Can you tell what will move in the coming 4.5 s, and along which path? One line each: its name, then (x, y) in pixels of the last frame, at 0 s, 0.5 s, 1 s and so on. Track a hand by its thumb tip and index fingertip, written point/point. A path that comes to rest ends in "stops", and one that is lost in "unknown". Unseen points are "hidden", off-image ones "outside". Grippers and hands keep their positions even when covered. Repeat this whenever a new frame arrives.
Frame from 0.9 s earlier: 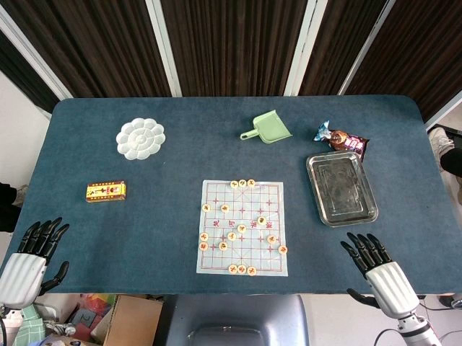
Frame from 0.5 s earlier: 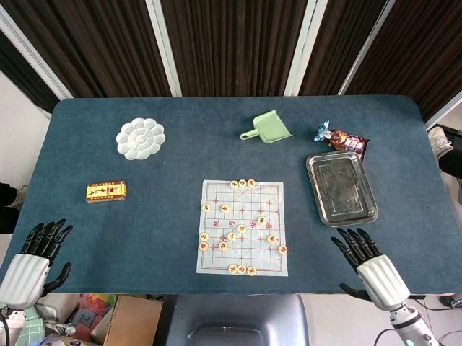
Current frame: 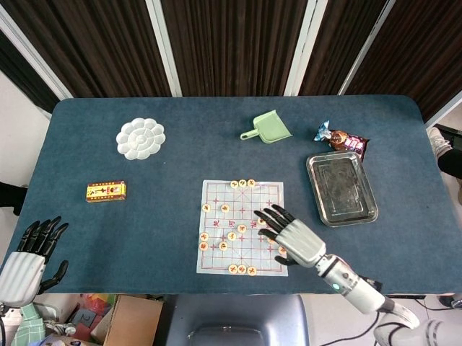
round wooden Chinese chess piece: (232, 236) (232, 236) (232, 236) (232, 236) (232, 236) (232, 236) (239, 224) (245, 216) (242, 220) (242, 220)
left robot hand: (66, 262)/(67, 224) (64, 261)/(64, 223) (62, 260)/(62, 223) stops
right robot hand: (276, 258)/(259, 233) (247, 243)/(236, 226) (238, 244)/(228, 231) (234, 241)/(225, 230) (234, 240)/(225, 228) (234, 241)/(226, 230) (240, 230)/(233, 219) (245, 222)/(240, 211) stops

